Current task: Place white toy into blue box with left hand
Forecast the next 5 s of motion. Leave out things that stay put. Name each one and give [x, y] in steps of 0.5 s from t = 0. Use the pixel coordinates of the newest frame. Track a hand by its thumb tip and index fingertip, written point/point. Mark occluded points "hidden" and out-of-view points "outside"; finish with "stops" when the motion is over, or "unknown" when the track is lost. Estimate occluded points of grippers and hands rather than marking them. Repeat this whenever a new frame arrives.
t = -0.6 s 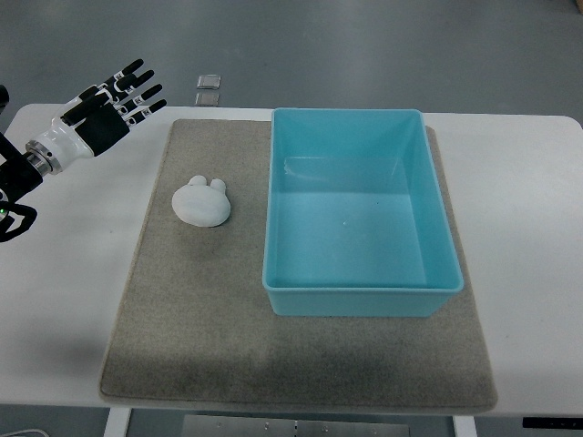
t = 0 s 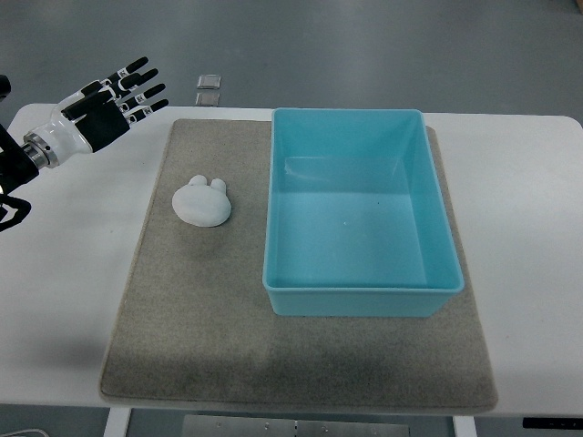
white bunny toy: [201, 202] [201, 202] [201, 202] [201, 202] [201, 202] [201, 202] [198, 196] [184, 167] [202, 115] [271, 121] [317, 150]
black and white left robot hand: [138, 76]/[146, 59] [143, 98]/[150, 60] [149, 120]/[154, 62] [163, 164]/[178, 94] [177, 220]/[206, 150] [193, 231]/[225, 171] [196, 216]/[218, 182] [188, 176]/[199, 151] [206, 124]/[220, 99] [274, 132]/[291, 106] [319, 163]/[338, 136]

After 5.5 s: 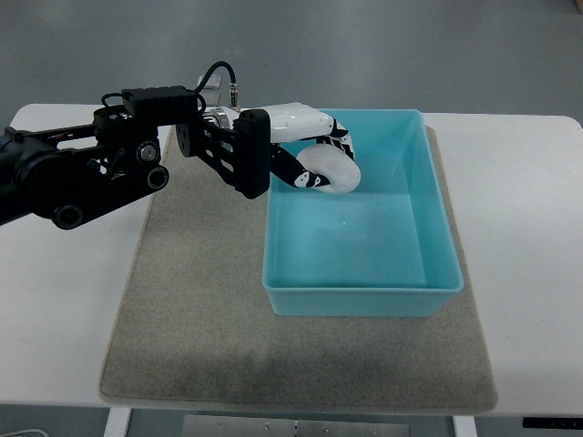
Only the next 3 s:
white bunny toy: [329, 168] [319, 202] stops
black and white left robot hand: [329, 182]/[353, 157] [316, 172]/[360, 87] [253, 92]/[263, 25] [193, 49]/[191, 4] [136, 32]/[138, 11] [128, 36]/[131, 16] [124, 41]/[128, 21]

